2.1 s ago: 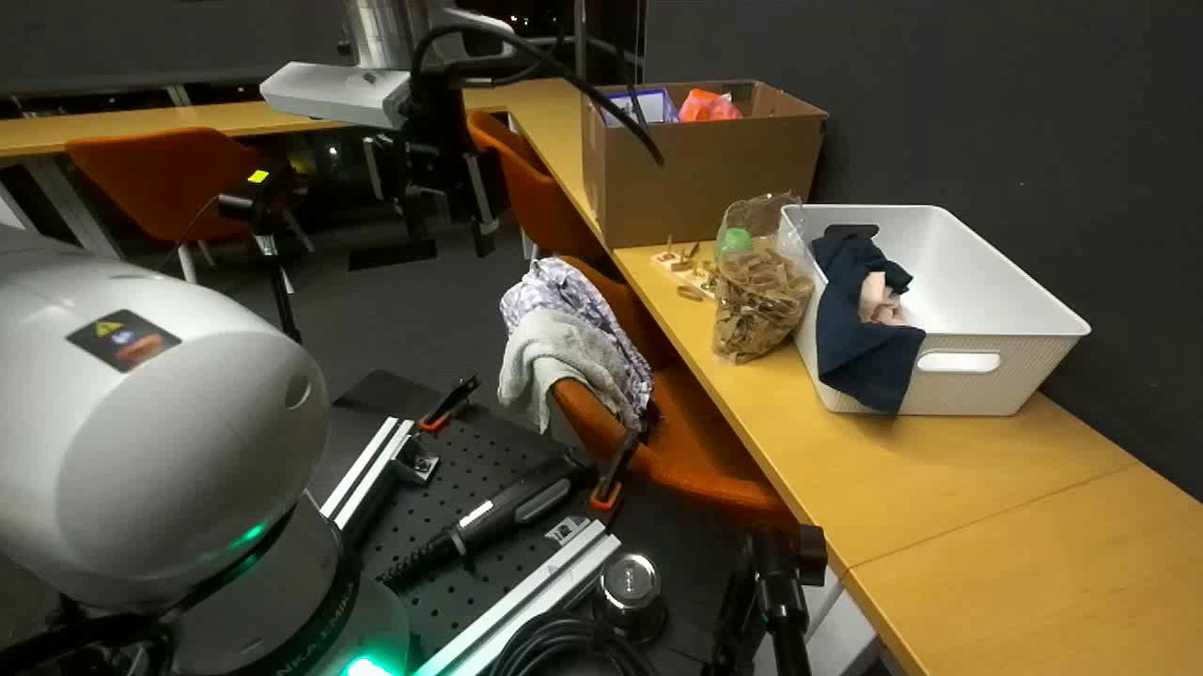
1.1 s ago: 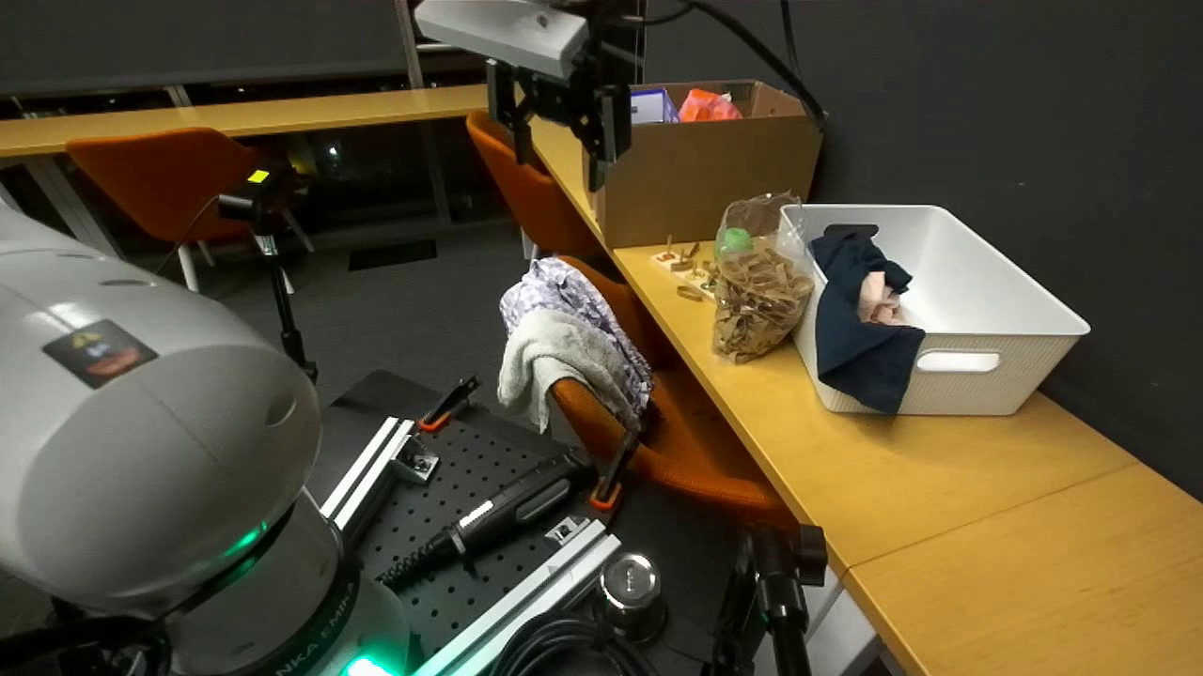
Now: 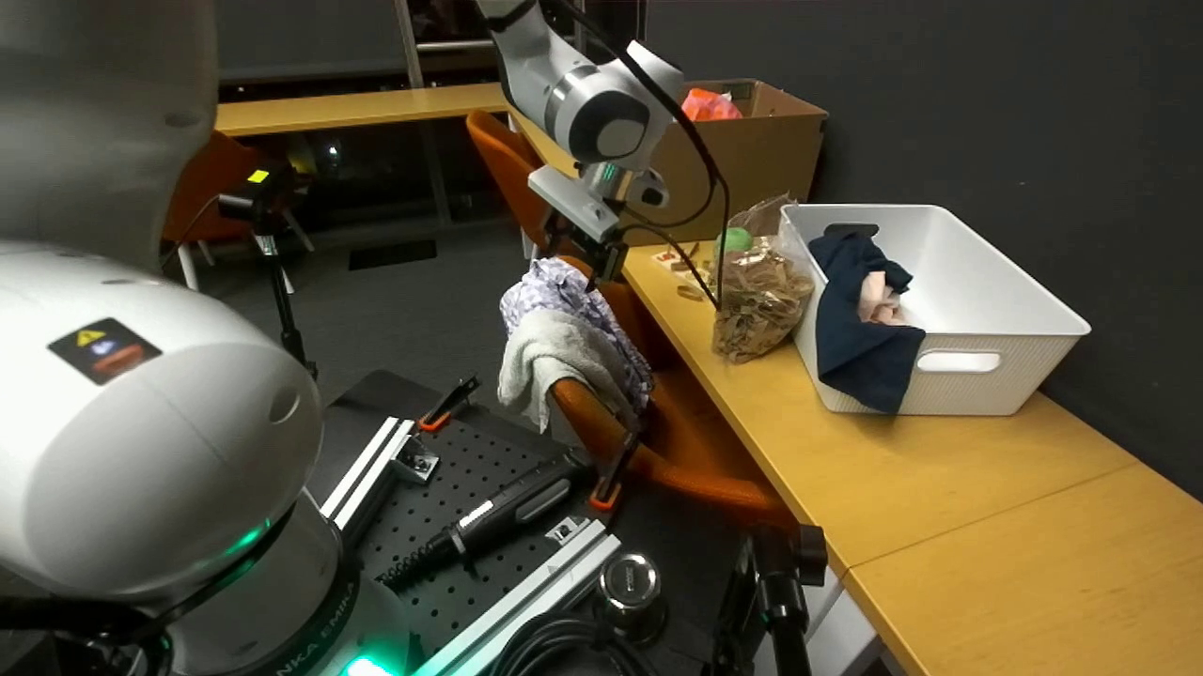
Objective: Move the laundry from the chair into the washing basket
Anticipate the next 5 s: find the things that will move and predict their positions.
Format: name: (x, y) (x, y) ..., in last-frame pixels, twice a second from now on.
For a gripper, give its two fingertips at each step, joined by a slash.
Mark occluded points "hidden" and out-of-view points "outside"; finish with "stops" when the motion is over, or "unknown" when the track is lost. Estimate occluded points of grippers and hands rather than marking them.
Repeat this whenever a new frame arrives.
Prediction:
purple checkered cloth: (579, 327) (579, 327) (579, 327) (579, 327) (581, 325) (589, 308) (633, 270) (763, 242) (965, 274) (1133, 315) (1017, 166)
gripper: (588, 291)/(551, 260) (573, 316)/(541, 284) (567, 324)/(538, 292) (564, 317)/(550, 301) (560, 305)/(559, 304) (591, 260)/(590, 259) (668, 178)/(667, 177) (842, 93)/(840, 92) (1191, 5)/(1186, 5) outside outside

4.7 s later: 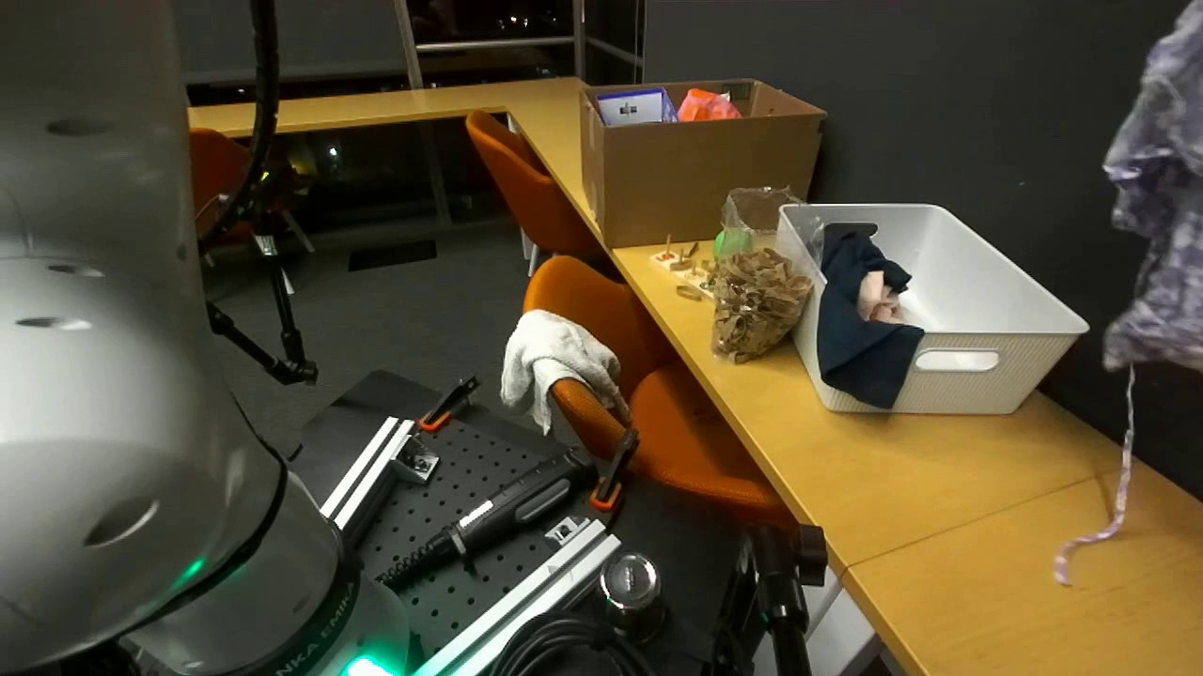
purple checkered cloth: (1162, 216) (906, 131) (883, 186) (974, 206) (1024, 233) (905, 291) stops
gripper: outside outside (952, 69)/(949, 69) (1093, 48)/(1090, 48) (1090, 93)/(1087, 94) (961, 131)/(943, 133) (978, 117)/(911, 119) (886, 72)/(797, 74) (644, 109)/(577, 89) (599, 226)/(549, 196) (611, 300)/(572, 266)

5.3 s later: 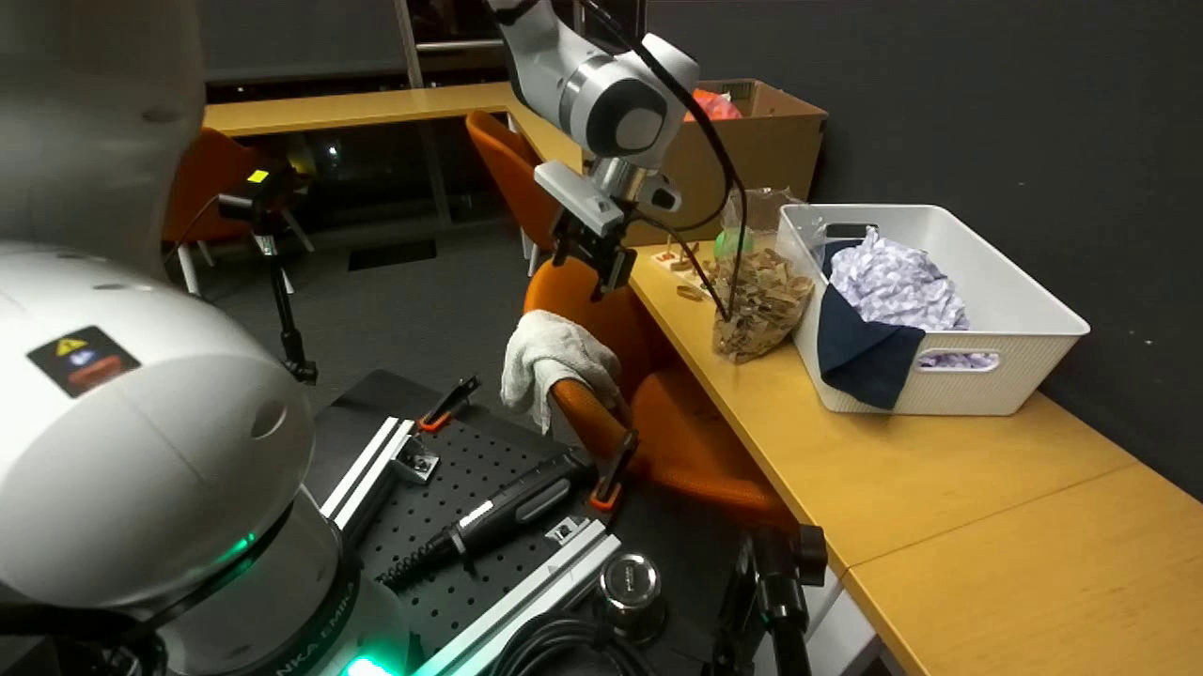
white towel: (560, 361) (560, 361) (560, 361) (560, 359) (558, 355) (557, 351) (598, 367) (659, 393) (863, 458) (1049, 261) (1020, 179)
gripper: (594, 300)/(559, 268) (559, 322)/(530, 293) (568, 333)/(540, 305) (580, 350)/(553, 324) (563, 345)/(551, 334) (565, 336)/(560, 331) (597, 277)/(591, 273) (662, 338)/(655, 334) (881, 407)/(870, 397) (1127, 192)/(1110, 185) (1085, 89)/(1072, 85)

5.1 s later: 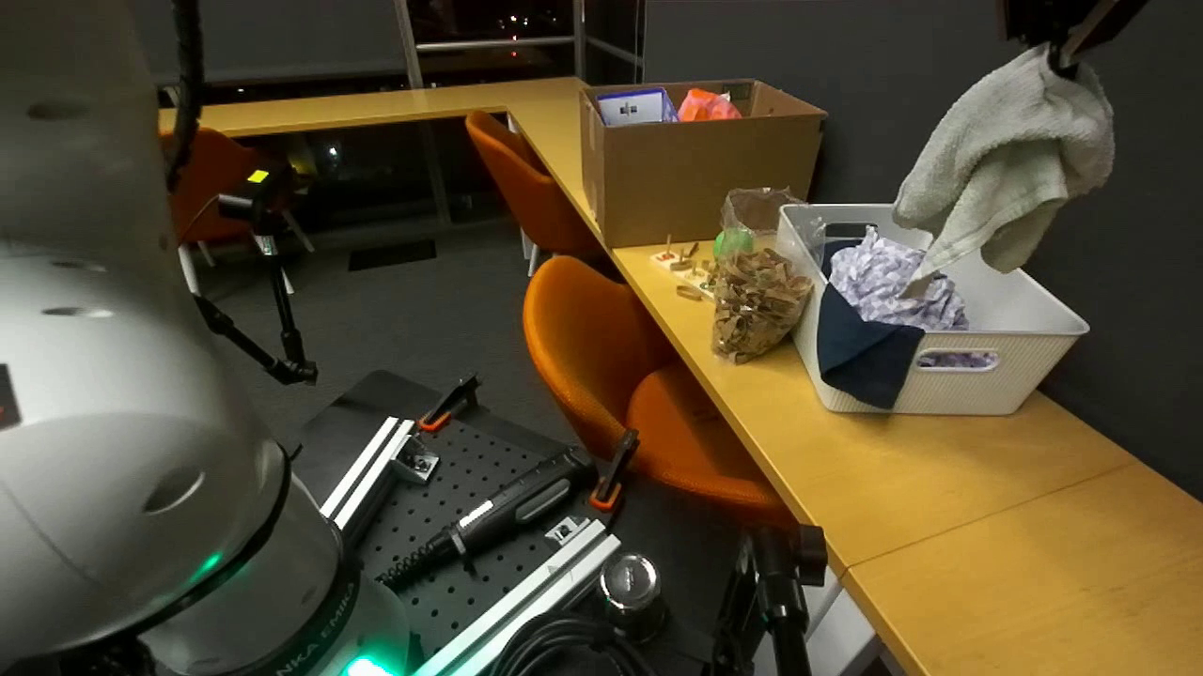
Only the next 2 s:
white towel: (1008, 160) (961, 210) (915, 260) (897, 280) (897, 280)
gripper: (1059, 91)/(1047, 87) (939, 178)/(931, 174) (937, 209)/(908, 195) (947, 127)/(885, 109) (826, 82)/(768, 71)

